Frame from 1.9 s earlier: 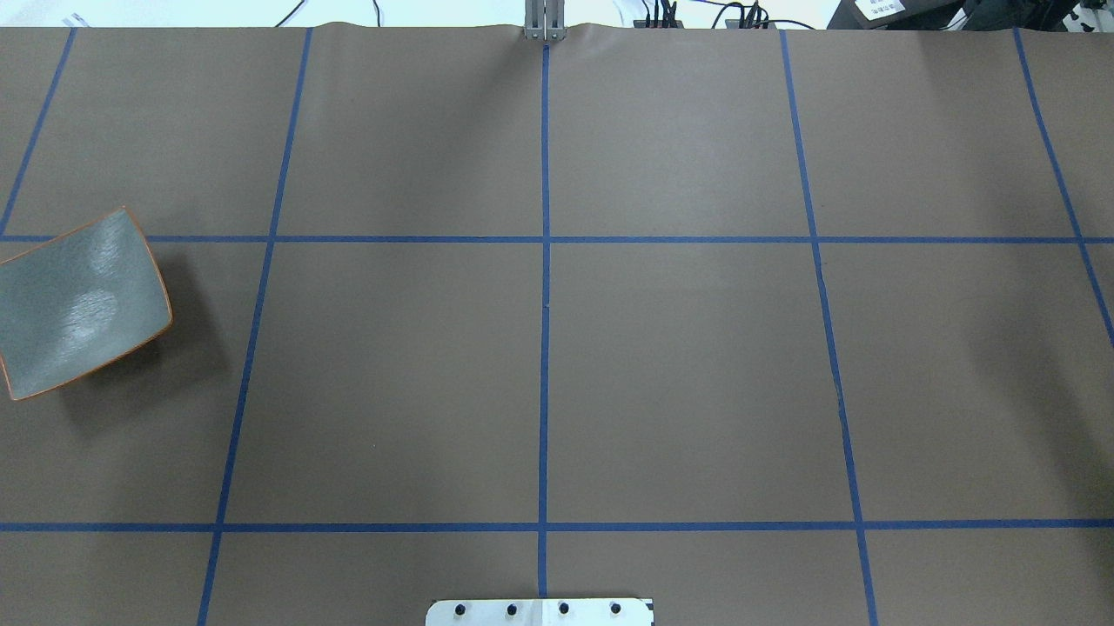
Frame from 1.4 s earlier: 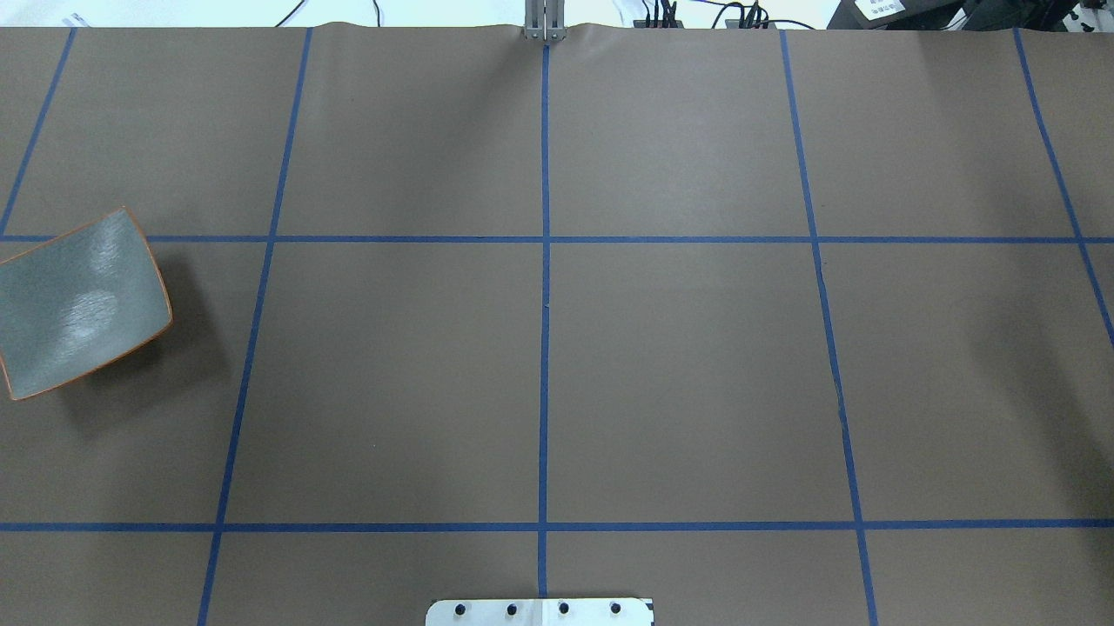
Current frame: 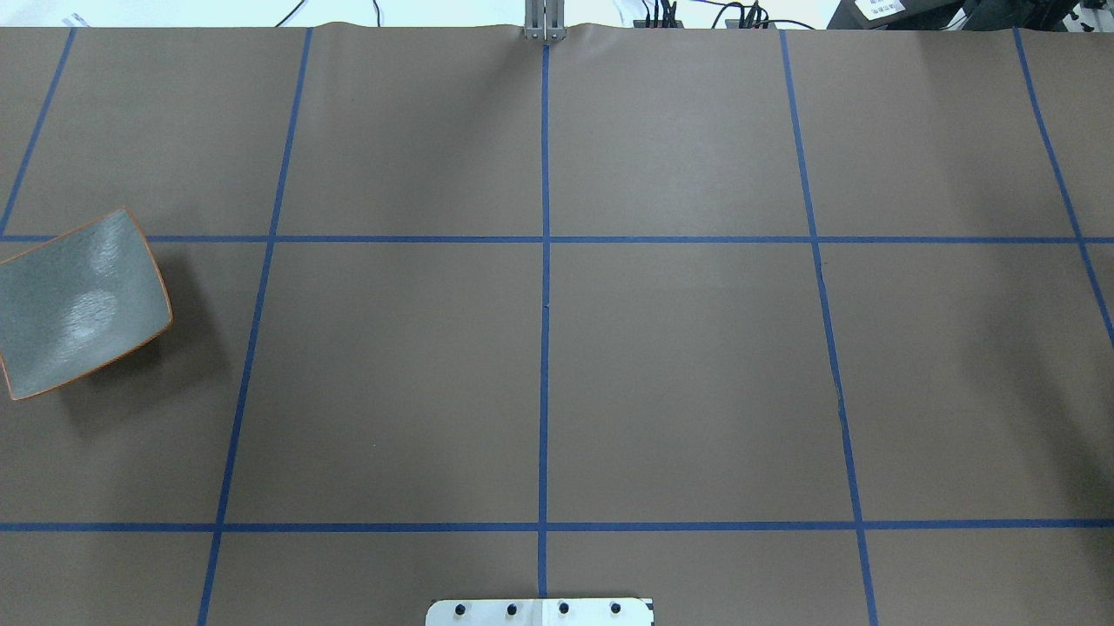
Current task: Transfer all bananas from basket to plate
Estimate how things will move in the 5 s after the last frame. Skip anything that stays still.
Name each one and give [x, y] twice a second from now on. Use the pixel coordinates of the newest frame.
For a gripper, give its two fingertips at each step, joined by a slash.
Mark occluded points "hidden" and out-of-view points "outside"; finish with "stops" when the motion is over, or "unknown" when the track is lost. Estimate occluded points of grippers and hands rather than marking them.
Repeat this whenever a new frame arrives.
greenish-yellow banana: hidden hidden hidden hidden hidden hidden hidden [1082, 179] [947, 179] [811, 175] [694, 160]
robot's left gripper: outside outside outside outside outside outside outside/[5, 192] [26, 149]/[101, 149] [185, 146]/[253, 153] [294, 158]/[355, 158] [377, 186]/[435, 185]
robot's right gripper: outside outside outside outside outside outside outside outside [930, 172]/[962, 168] [784, 157]/[813, 161] [680, 149]/[707, 160]

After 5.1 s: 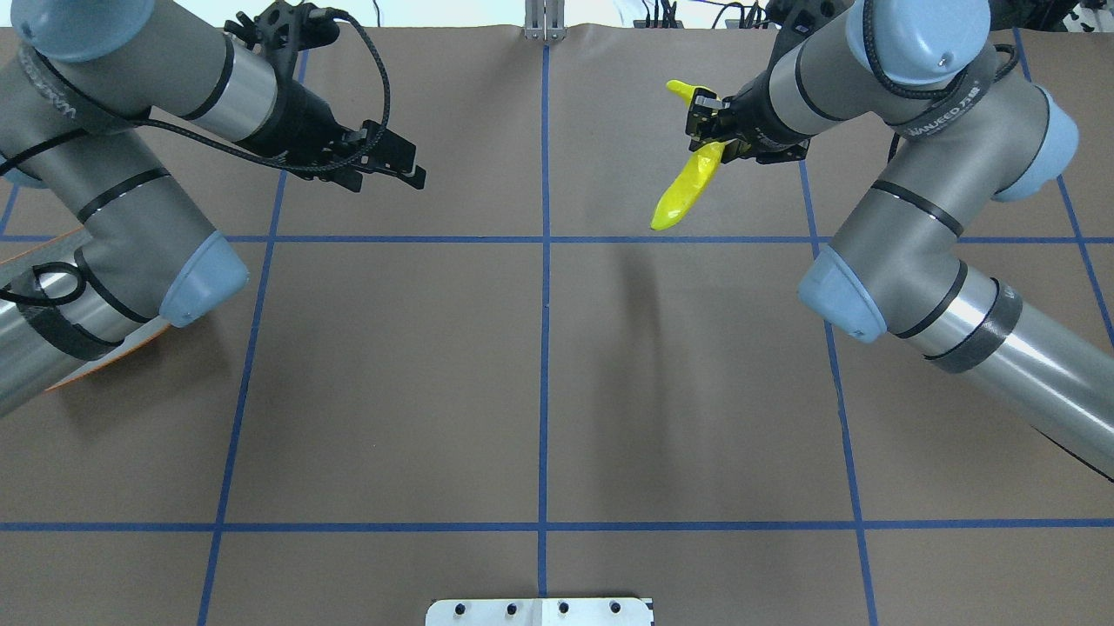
greenish-yellow banana: [694, 160] [604, 190] [559, 204] [544, 204] [530, 207] [527, 214] [525, 214] [523, 214] [520, 216] [516, 218] [414, 221]
robot's left gripper: [386, 188]/[444, 186] [443, 195]/[499, 197] [470, 216]/[525, 217] [481, 242]/[536, 242] [488, 256]/[543, 257] [495, 259]/[546, 261] [507, 265]/[548, 267] [512, 265]/[550, 267] [516, 266]/[548, 268] [520, 267]/[542, 269] [476, 285]/[497, 286]
robot's right gripper: [671, 151]/[698, 162] [599, 180]/[626, 190] [545, 197]/[572, 206] [533, 197]/[559, 206] [528, 196]/[554, 204] [523, 204]/[549, 212] [519, 203]/[545, 211] [517, 204]/[542, 212] [515, 207]/[539, 214] [518, 213]/[548, 221] [553, 197]/[603, 214]

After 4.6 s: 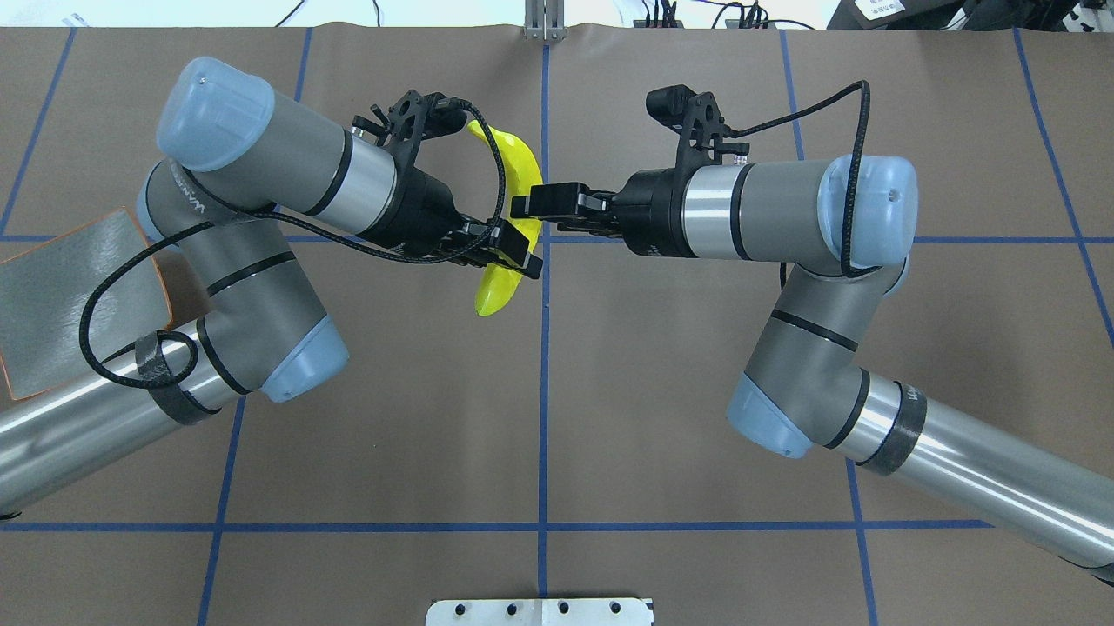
greenish-yellow banana: [515, 219] [373, 222] [231, 224] [99, 237] [45, 261] [51, 261] [64, 269] [88, 287] stops
robot's left gripper: [517, 268]/[539, 270] [443, 291]/[463, 291] [280, 254]/[300, 252] [110, 282]/[132, 281] [37, 309]/[64, 310] [50, 298]/[77, 300] [64, 302]/[91, 305] [71, 309]/[100, 312] [74, 300]/[113, 306] [88, 272]/[132, 280] [114, 246]/[162, 254]
robot's right gripper: [516, 209]/[556, 220] [592, 192]/[639, 210] [716, 188]/[759, 208] [745, 188]/[788, 209] [754, 190]/[797, 211] [753, 190]/[796, 211] [753, 190]/[796, 211] [752, 189]/[795, 211] [771, 186]/[814, 208] [924, 168]/[970, 185] outside

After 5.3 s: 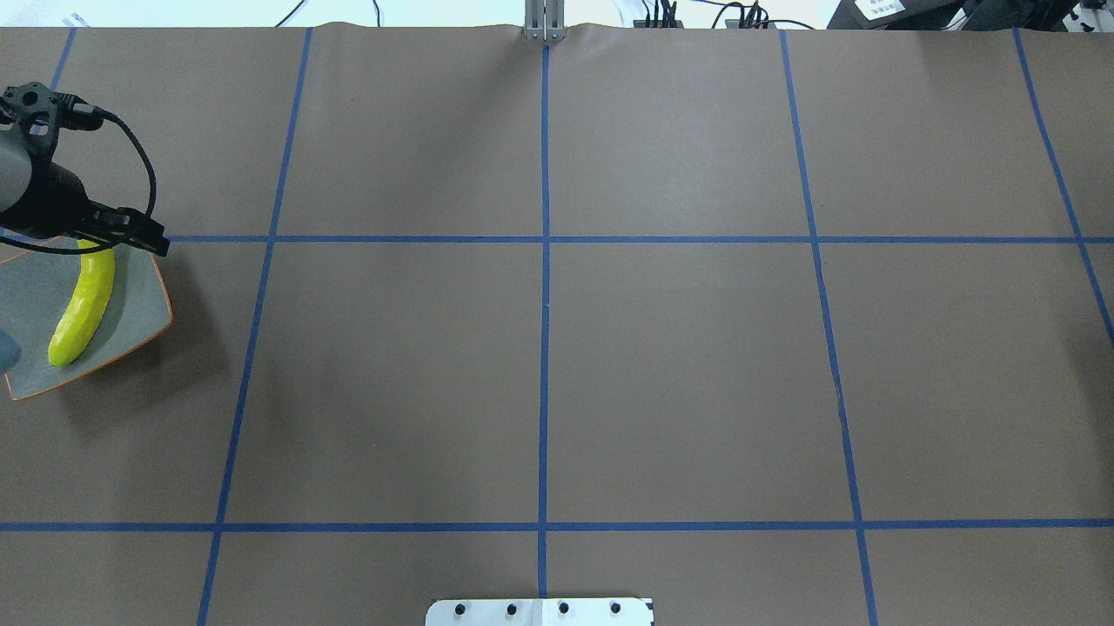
robot's left gripper: [119, 241]/[169, 249] [120, 240]/[172, 247] [118, 241]/[170, 247] [116, 242]/[168, 249] [116, 242]/[167, 250] [116, 242]/[168, 249] [122, 239]/[173, 246] [139, 225]/[192, 232] [186, 188]/[244, 188] [233, 160]/[290, 153] [288, 154]/[346, 139]
robot's right gripper: outside outside outside outside outside outside outside outside outside [969, 87]/[996, 101] [766, 107]/[792, 126]

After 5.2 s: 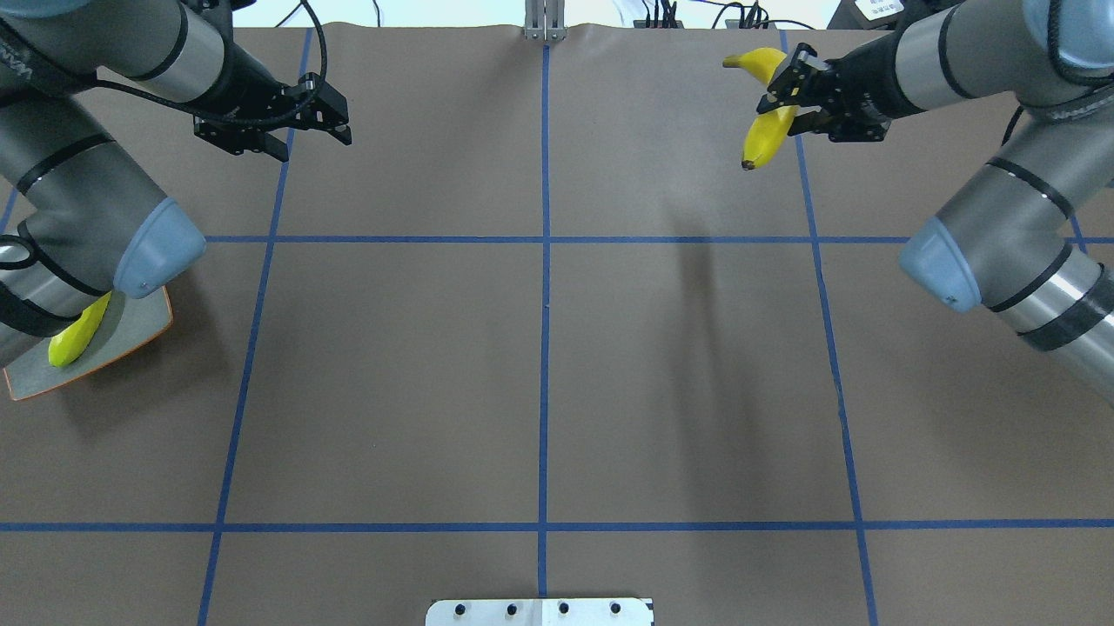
yellow banana with dark tip: [771, 103] [682, 128] [606, 158] [579, 170] [564, 178] [553, 185] [545, 190] [543, 192] [542, 193] [481, 196] [328, 194]
robot's left gripper: [304, 148]/[361, 130] [357, 146]/[408, 114] [428, 165]/[473, 119] [457, 161]/[497, 101] [483, 166]/[521, 105] [511, 175]/[550, 115] [527, 186]/[566, 129] [545, 184]/[569, 151] [548, 183]/[569, 155] [515, 184]/[535, 158] [346, 187]/[366, 171]
robot's right gripper: [721, 118]/[746, 139] [646, 139]/[666, 164] [594, 167]/[612, 193] [568, 178]/[583, 206] [557, 185]/[570, 215] [546, 190]/[560, 220] [536, 194]/[549, 223] [536, 193]/[548, 222] [539, 182]/[560, 233] [597, 185]/[615, 241] [699, 192]/[716, 238]

